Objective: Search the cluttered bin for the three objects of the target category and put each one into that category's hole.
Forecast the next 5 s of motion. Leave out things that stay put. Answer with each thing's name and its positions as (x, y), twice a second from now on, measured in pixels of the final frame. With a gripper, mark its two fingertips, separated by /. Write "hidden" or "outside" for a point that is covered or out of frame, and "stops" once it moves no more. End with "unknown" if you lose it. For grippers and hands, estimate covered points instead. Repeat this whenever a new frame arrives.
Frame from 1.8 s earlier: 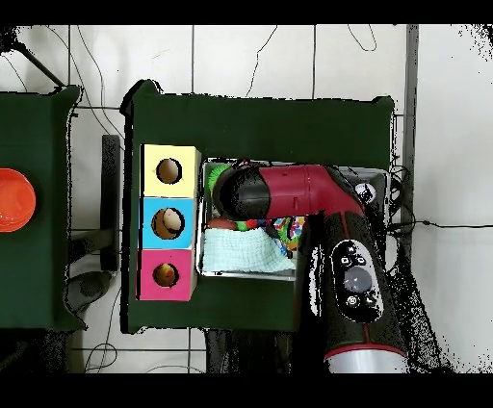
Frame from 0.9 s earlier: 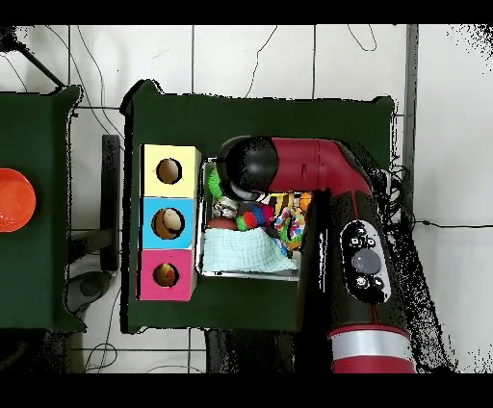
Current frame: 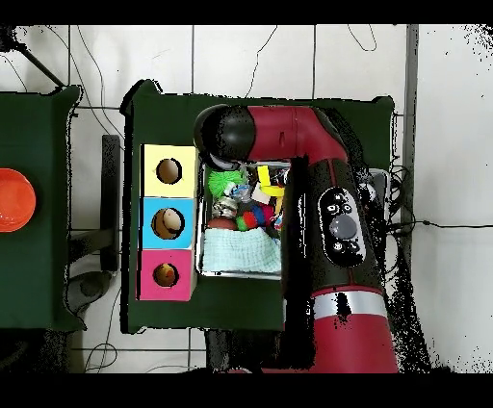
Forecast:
gripper: (233, 138)/(247, 146) (230, 135)/(244, 142) (232, 138)/(246, 146) (232, 143)/(246, 151) (231, 147)/(245, 155) (231, 149)/(245, 156) (232, 146)/(246, 153) (231, 143)/(245, 150) (228, 154)/(242, 160) (227, 158)/(241, 165) (227, 162)/(240, 168)

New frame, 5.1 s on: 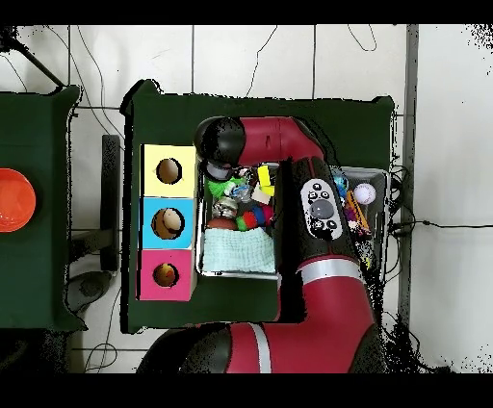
gripper: (227, 161)/(240, 168) (225, 168)/(239, 174) (222, 176)/(235, 182) (224, 178)/(237, 183) (228, 177)/(238, 181) (234, 177)/(234, 177) (237, 176)/(237, 176) (245, 174)/(245, 174) (252, 175)/(252, 175) (257, 180)/(257, 180) (262, 194)/(262, 194)

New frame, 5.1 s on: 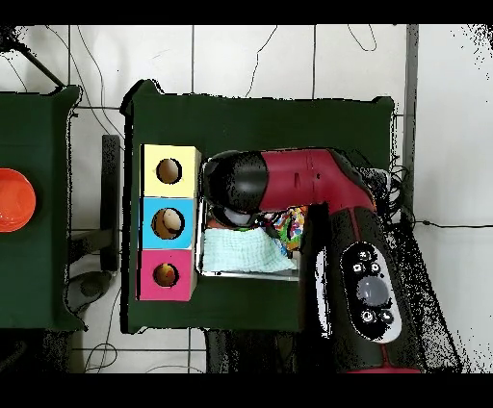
gripper: (260, 206)/(260, 206) (246, 226)/(259, 231) (243, 217)/(259, 224) (251, 215)/(266, 222) (253, 217)/(267, 223) (260, 211)/(275, 217) (268, 206)/(283, 211) (271, 201)/(286, 205) (280, 198)/(296, 201) (290, 195)/(306, 197) (294, 188)/(310, 190)

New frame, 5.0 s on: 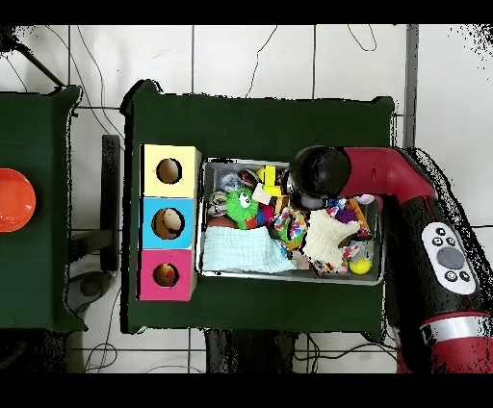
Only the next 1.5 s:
gripper: (294, 189)/(310, 190) (297, 183)/(312, 183) (299, 181)/(314, 181) (304, 183)/(319, 183)

